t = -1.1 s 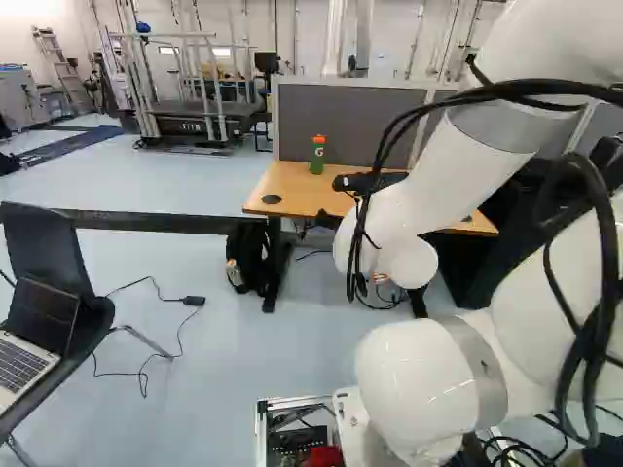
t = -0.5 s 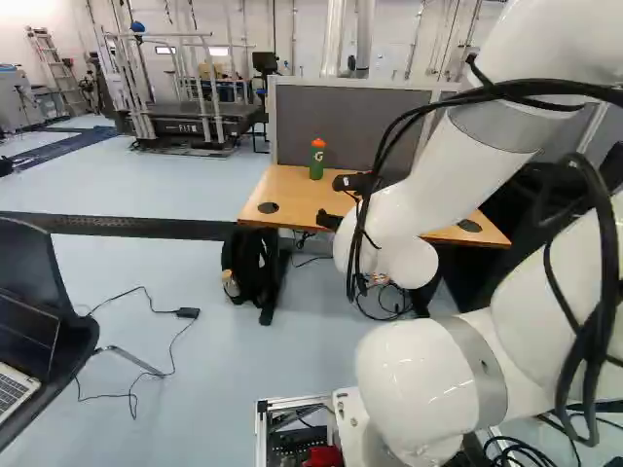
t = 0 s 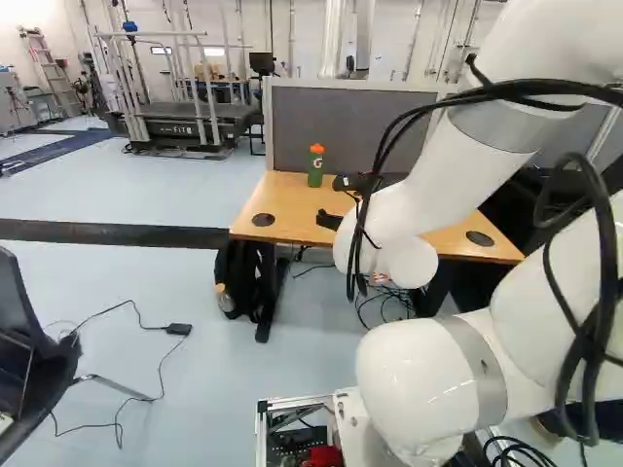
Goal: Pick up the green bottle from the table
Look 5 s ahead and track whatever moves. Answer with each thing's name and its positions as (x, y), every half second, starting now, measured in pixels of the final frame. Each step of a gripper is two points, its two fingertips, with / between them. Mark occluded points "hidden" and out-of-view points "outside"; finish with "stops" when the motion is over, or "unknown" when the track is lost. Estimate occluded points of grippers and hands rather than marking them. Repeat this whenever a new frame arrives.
green bottle with orange cap: (315, 165) (317, 173) (322, 181) (336, 187) (339, 194) stops
robot gripper: (322, 211)/(374, 214) (322, 211)/(374, 214) (322, 211)/(374, 214) (322, 211)/(374, 214) (322, 211)/(374, 214) (322, 209)/(373, 212) (322, 203)/(370, 205) (322, 197)/(366, 199) (322, 191)/(362, 193) (320, 190)/(358, 192) (319, 188)/(356, 190)

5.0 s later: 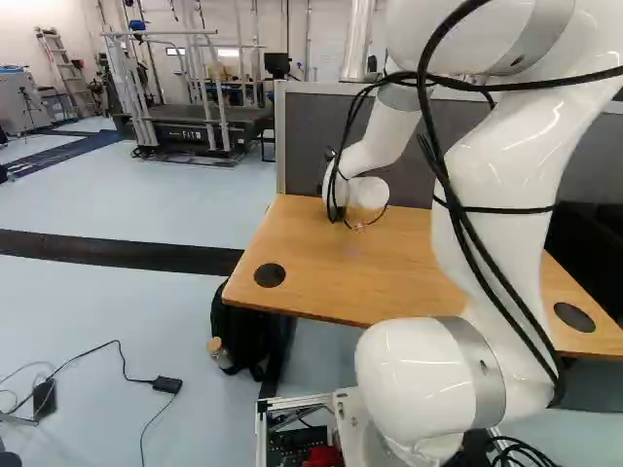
green bottle with orange cap: (339, 194) (339, 194) (339, 188) (340, 181) (341, 174) (342, 175) (344, 179) (345, 185) (345, 186) (345, 195) (346, 214)
robot gripper: (319, 188)/(356, 190) (328, 188)/(350, 190) (328, 182)/(351, 184) (328, 175)/(352, 177) (328, 166)/(354, 168) (329, 165)/(356, 167) (329, 167)/(359, 169) (329, 169)/(361, 171) (329, 170)/(361, 172) (329, 179)/(361, 181) (331, 200)/(362, 202)

